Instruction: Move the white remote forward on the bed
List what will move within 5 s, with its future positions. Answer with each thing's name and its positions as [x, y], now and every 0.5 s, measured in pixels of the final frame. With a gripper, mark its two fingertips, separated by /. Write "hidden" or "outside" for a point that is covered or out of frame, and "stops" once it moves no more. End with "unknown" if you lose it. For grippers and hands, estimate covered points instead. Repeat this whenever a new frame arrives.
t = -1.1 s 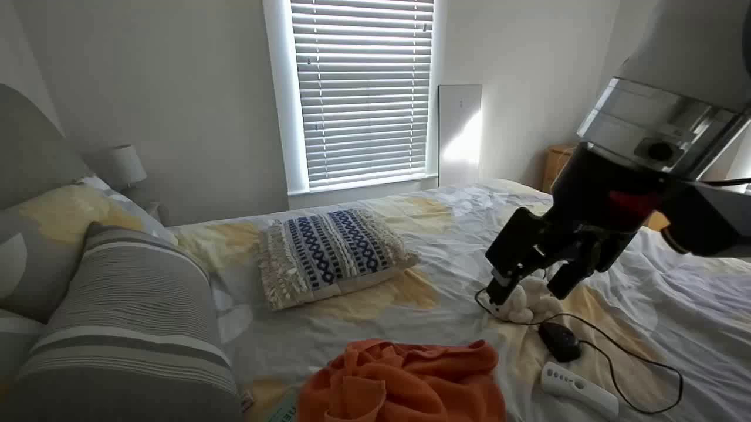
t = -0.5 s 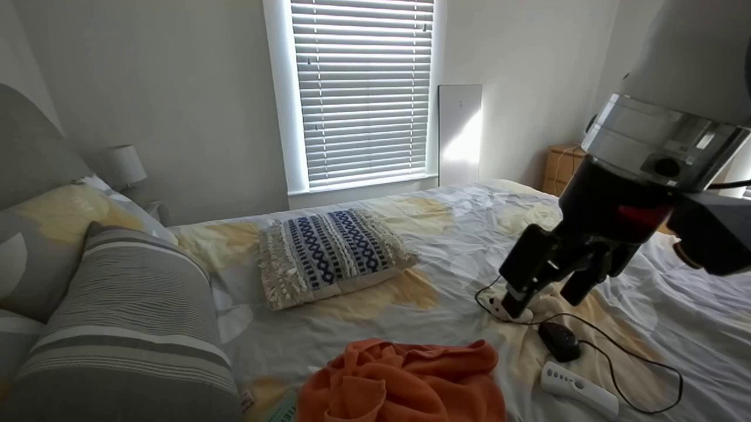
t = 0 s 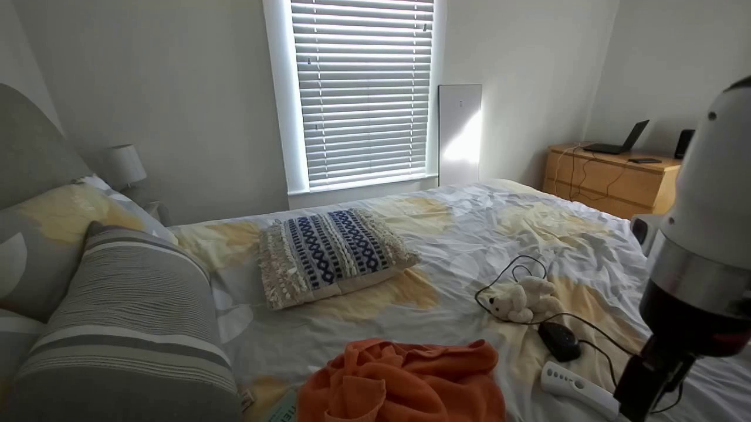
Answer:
white remote control: [578, 389] [578, 389] [578, 389] [578, 389] [578, 389] [578, 389] [578, 389] [578, 389] [579, 390] [563, 368] [536, 331]
gripper: [667, 373]/[630, 415] [659, 367]/[632, 410] [667, 366]/[644, 409] [675, 353]/[662, 392] [637, 354]/[621, 387] [612, 366]/[600, 399] [610, 365]/[598, 398] [606, 361]/[594, 394] [590, 370]/[578, 403] [577, 379]/[569, 397] [543, 328]/[535, 345]

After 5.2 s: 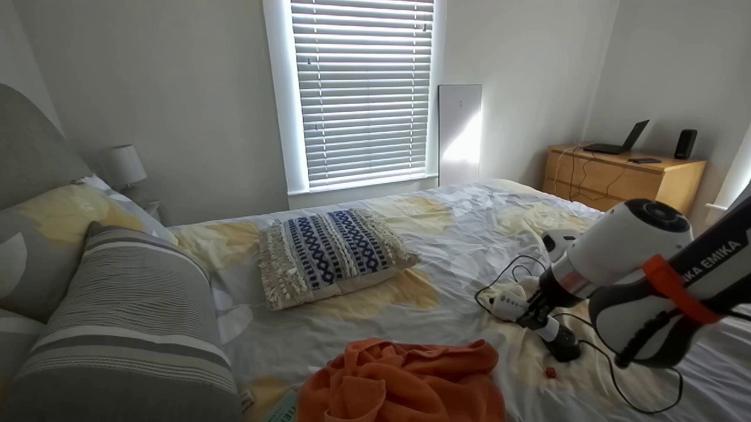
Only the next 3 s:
white remote control: [526, 316] [511, 307] [501, 300] [488, 303] [480, 311] [479, 320] [478, 329]
gripper: [526, 307]/[519, 324] [511, 295]/[512, 311] [497, 295]/[499, 311] [491, 295]/[494, 311] [471, 311]/[478, 329] [473, 319]/[485, 340] [471, 295]/[486, 325]

